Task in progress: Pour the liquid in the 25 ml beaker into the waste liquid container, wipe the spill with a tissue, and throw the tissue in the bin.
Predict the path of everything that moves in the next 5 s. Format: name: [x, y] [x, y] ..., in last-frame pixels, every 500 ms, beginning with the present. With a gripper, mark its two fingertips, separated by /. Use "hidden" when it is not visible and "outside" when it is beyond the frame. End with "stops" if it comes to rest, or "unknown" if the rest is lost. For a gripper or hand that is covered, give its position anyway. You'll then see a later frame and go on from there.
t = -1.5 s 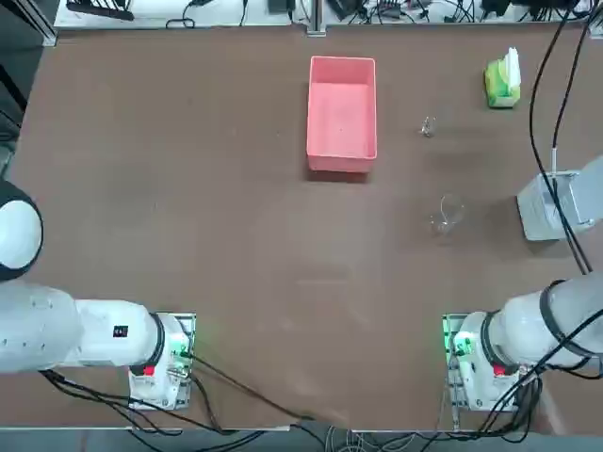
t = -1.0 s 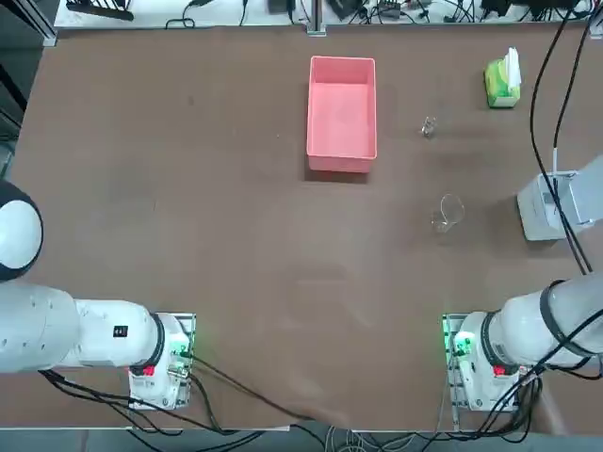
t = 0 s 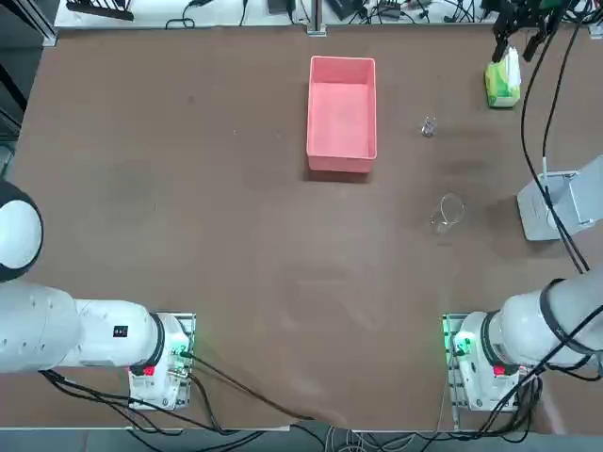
right gripper: [527, 60]/[496, 60] [519, 70]/[500, 74] [512, 80]/[504, 88] [507, 75]/[505, 97] [493, 85]/[497, 109] [476, 98]/[482, 123] [465, 106]/[472, 132] [458, 111]/[464, 137] [453, 113]/[459, 140] [450, 111]/[454, 138] [443, 113]/[447, 140]

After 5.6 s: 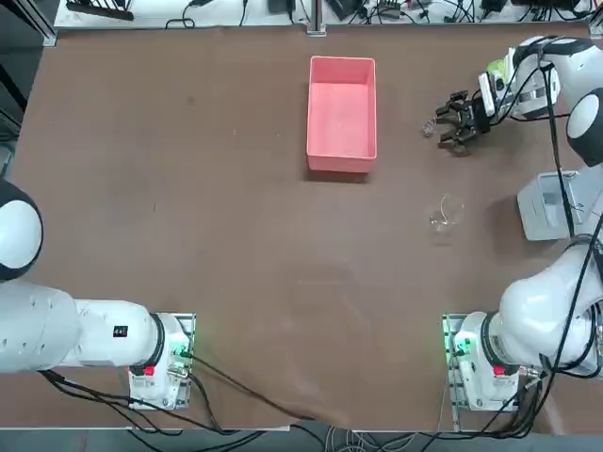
small glass beaker: [429, 126] [429, 126] [429, 126] [429, 126] [429, 126] [429, 126] [429, 126] [428, 125] [428, 124] [428, 111] [428, 94]
right gripper: [436, 113]/[441, 139] [434, 112]/[438, 138] [431, 112]/[435, 138] [427, 112]/[432, 138] [425, 112]/[430, 138] [424, 112]/[428, 135] [424, 112]/[427, 133] [423, 112]/[426, 131] [423, 112]/[426, 129] [423, 100]/[426, 117] [423, 83]/[426, 102]

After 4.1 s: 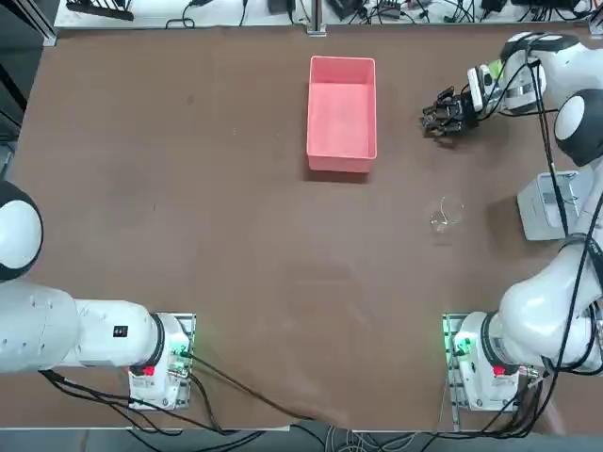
small glass beaker: [428, 123] [428, 107] [428, 90] [429, 73] [416, 59] [404, 62] [392, 67] [380, 72] [381, 80] [386, 89] [391, 91]
right gripper: [423, 112]/[426, 129] [423, 96]/[426, 113] [423, 79]/[426, 98] [423, 63]/[426, 82] [411, 51]/[415, 71] [399, 55]/[401, 73] [387, 61]/[388, 77] [375, 67]/[375, 82] [376, 76]/[376, 90] [382, 86]/[381, 98] [385, 88]/[384, 99]

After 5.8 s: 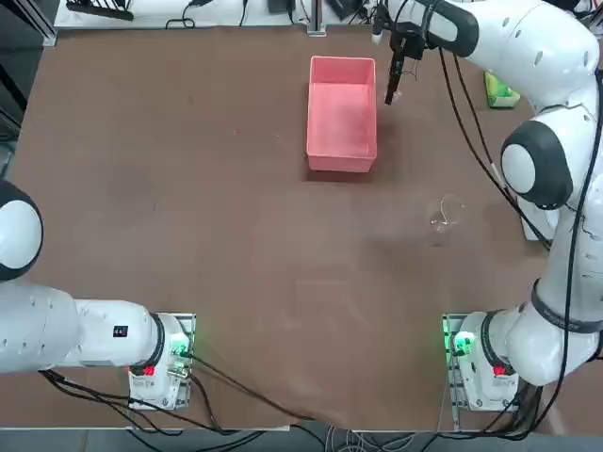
small glass beaker: [395, 95] [395, 92] [390, 86] [382, 82] [378, 81] [374, 89] [368, 95] [372, 102] stops
right gripper: [389, 92]/[388, 104] [390, 90]/[389, 102] [385, 84]/[384, 95] [377, 80]/[376, 91] [373, 79]/[372, 90] [369, 87]/[368, 98] [363, 93]/[364, 105] [365, 102]/[367, 114] [364, 105]/[367, 117] stops

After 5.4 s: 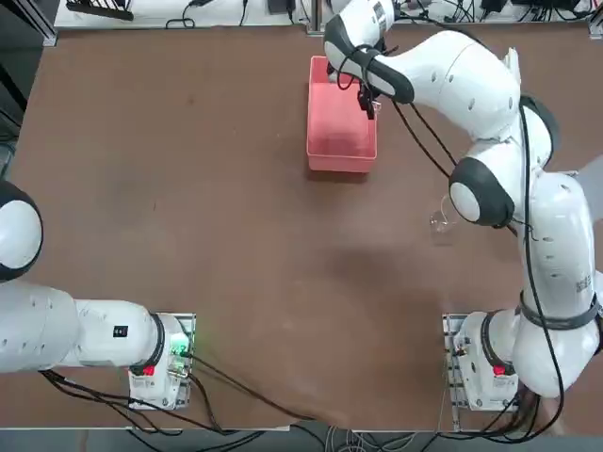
small glass beaker: [375, 106] [376, 106] [380, 103] [391, 89] [402, 75] [427, 59] [452, 43] [455, 55] [453, 74] [451, 99] [449, 121]
right gripper: [367, 107]/[371, 120] [368, 108]/[372, 120] [371, 105]/[376, 117] [383, 90]/[386, 103] [395, 75]/[397, 89] [420, 58]/[421, 71] [445, 40]/[445, 54] [449, 48]/[452, 64] [448, 66]/[453, 85] [445, 90]/[452, 109] [445, 112]/[449, 129]

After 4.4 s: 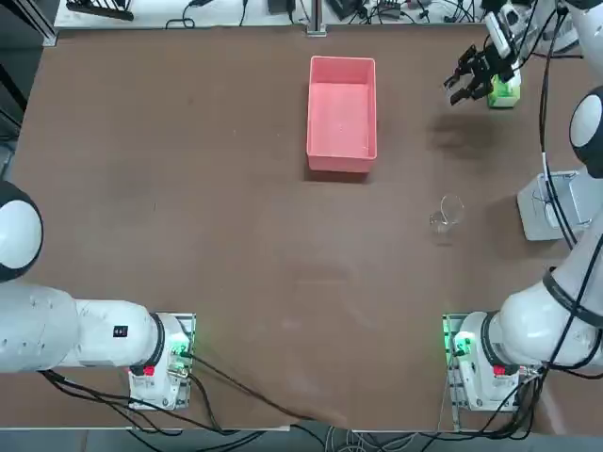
small glass beaker: [451, 93] [449, 117] [449, 136] [449, 140] stops
right gripper: [446, 85]/[452, 104] [445, 107]/[449, 125] [446, 125]/[449, 142] [446, 131]/[449, 147] [446, 128]/[452, 153] [447, 125]/[454, 153] [461, 124]/[468, 152] [483, 120]/[491, 147] [506, 100]/[508, 122] [518, 89]/[516, 98] [530, 83]/[515, 81]

